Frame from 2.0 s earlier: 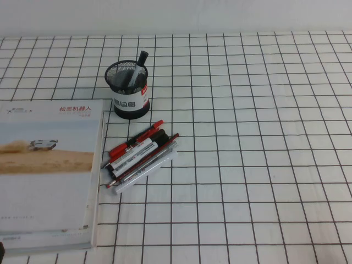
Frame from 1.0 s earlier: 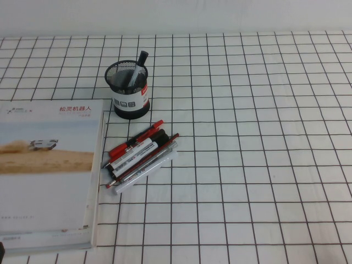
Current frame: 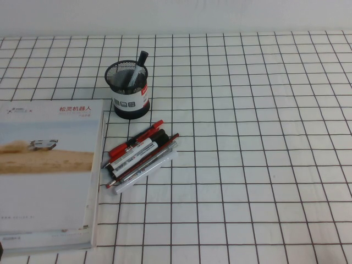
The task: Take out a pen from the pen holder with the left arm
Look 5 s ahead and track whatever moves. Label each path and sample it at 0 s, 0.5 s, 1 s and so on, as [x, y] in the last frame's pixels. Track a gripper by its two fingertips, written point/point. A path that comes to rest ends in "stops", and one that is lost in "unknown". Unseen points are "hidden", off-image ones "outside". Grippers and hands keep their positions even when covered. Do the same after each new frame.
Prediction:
white marker with black cap: [134, 79] [134, 79] [134, 79] [134, 79] [134, 79] [134, 79] [134, 79] [134, 79] [133, 79] [132, 79] [128, 58]
black robot gripper: outside outside outside [28, 122]/[39, 147] [79, 83]/[89, 103] [113, 64]/[118, 78] [132, 58]/[138, 71] [147, 55]/[152, 67] [144, 59]/[150, 72] [141, 59]/[145, 67] [134, 37]/[139, 43]

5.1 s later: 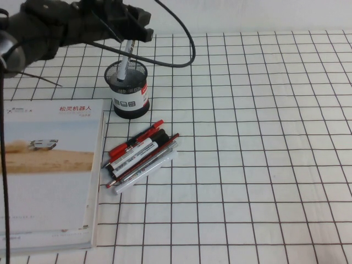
white marker with black cap: [127, 53] [107, 70] [125, 132] [138, 151] [151, 169] [151, 177] stops
black robot gripper: [133, 31]/[137, 37] [120, 42]/[127, 47] [147, 106]/[155, 111] [159, 128]/[165, 133] [170, 150]/[176, 155] [170, 159]/[176, 165] [167, 155]/[177, 167] [157, 123]/[171, 135] [121, 106]/[134, 118] [64, 160]/[75, 165] [58, 184]/[67, 190]

